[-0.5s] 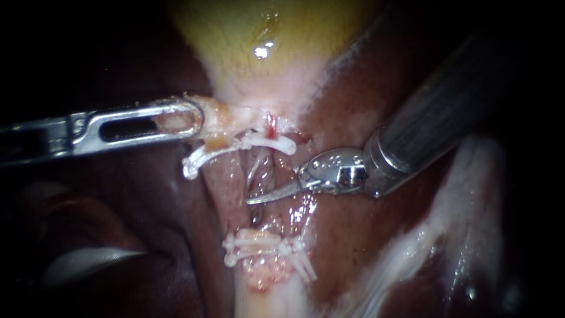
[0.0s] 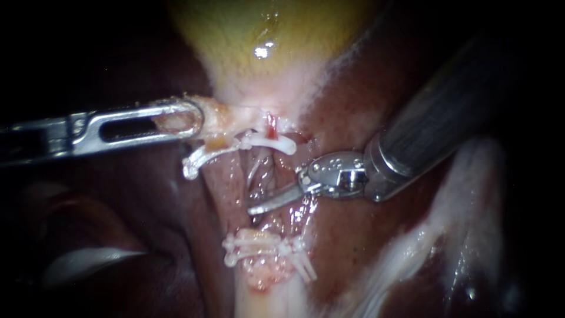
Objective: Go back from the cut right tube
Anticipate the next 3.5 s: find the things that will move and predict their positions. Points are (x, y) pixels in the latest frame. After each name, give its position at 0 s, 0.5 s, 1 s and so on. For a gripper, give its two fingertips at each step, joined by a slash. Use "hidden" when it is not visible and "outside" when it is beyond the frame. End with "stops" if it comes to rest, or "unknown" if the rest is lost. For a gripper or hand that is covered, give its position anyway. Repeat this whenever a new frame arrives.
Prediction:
clipped gallbladder tube stump: (222, 127) (222, 127) (222, 127) (226, 128) (230, 130) (238, 132) (256, 136) (264, 138)
left gripper: (204, 117)/(201, 123) (203, 117)/(200, 123) (202, 117)/(200, 123) (207, 118)/(204, 124) (211, 120)/(208, 126) (220, 123)/(217, 129) (255, 127)/(252, 133) (264, 131)/(260, 137)
right gripper: (248, 209)/(250, 213) (260, 194)/(265, 217) (273, 178)/(280, 222) (301, 171)/(308, 216) (330, 163)/(336, 211) (353, 156)/(359, 207) stops

